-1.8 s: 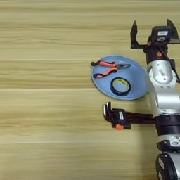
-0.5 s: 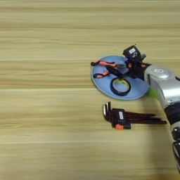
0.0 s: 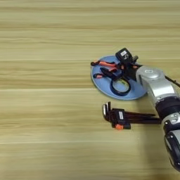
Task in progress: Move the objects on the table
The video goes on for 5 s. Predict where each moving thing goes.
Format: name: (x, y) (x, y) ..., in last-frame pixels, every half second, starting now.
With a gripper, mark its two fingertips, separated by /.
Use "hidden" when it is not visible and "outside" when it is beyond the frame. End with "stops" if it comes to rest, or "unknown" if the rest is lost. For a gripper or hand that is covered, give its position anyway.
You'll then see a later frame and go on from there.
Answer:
orange and black pliers: (110, 68) (110, 69) (109, 69) (108, 69) (104, 67) (99, 64) (98, 60) (105, 49) (140, 52) (145, 63) (149, 71)
black tape roll: (121, 87) (120, 87) (120, 87) (118, 88) (110, 87) (100, 86) (96, 85) stops
blue plate: (120, 78) (120, 78) (120, 78) (118, 79) (112, 79) (105, 78) (103, 78) stops
black robot gripper: (100, 68)/(120, 57) (98, 68)/(117, 57) (99, 67)/(114, 59) (101, 67)/(110, 61) (100, 66)/(106, 61) (99, 64)/(103, 60) (99, 59)/(102, 55) (107, 48)/(111, 45) (143, 51)/(147, 49) (147, 61)/(151, 59) (151, 69)/(156, 66)

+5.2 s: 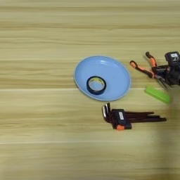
blue plate: (103, 78) (103, 78) (103, 78) (103, 78) (103, 78) (103, 78) (103, 78) (103, 78) (103, 79) (104, 82) (104, 82)
black robot gripper: (151, 69)/(156, 66) (149, 65)/(163, 62) (135, 42)/(157, 34) (116, 39)/(136, 27) (102, 60)/(116, 44) (96, 73)/(109, 55) (93, 84)/(104, 65) (91, 92)/(102, 74) (93, 95)/(103, 76) (92, 97)/(102, 79) (93, 96)/(101, 80)

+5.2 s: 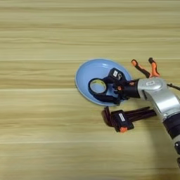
black tape roll: (98, 87) (100, 83) (113, 73) (135, 59) (157, 57) (167, 59) (174, 63) (175, 71) (173, 78) stops
black robot gripper: (93, 95)/(101, 80) (94, 91)/(103, 76) (108, 80)/(118, 67) (128, 65)/(141, 55) (148, 62)/(163, 53) (158, 63)/(173, 55) (164, 66)/(179, 58) (166, 75)/(179, 67) (164, 81)/(179, 73) (163, 81)/(179, 73) (163, 76)/(179, 67)

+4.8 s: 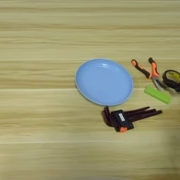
black robot gripper: (163, 81)/(179, 73) (162, 68)/(179, 58) (150, 60)/(168, 48) (138, 52)/(157, 38) (125, 57)/(142, 42) (112, 65)/(126, 49) (106, 74)/(118, 57) (101, 82)/(112, 64) (99, 88)/(109, 70) (97, 93)/(107, 75) (96, 94)/(105, 76)

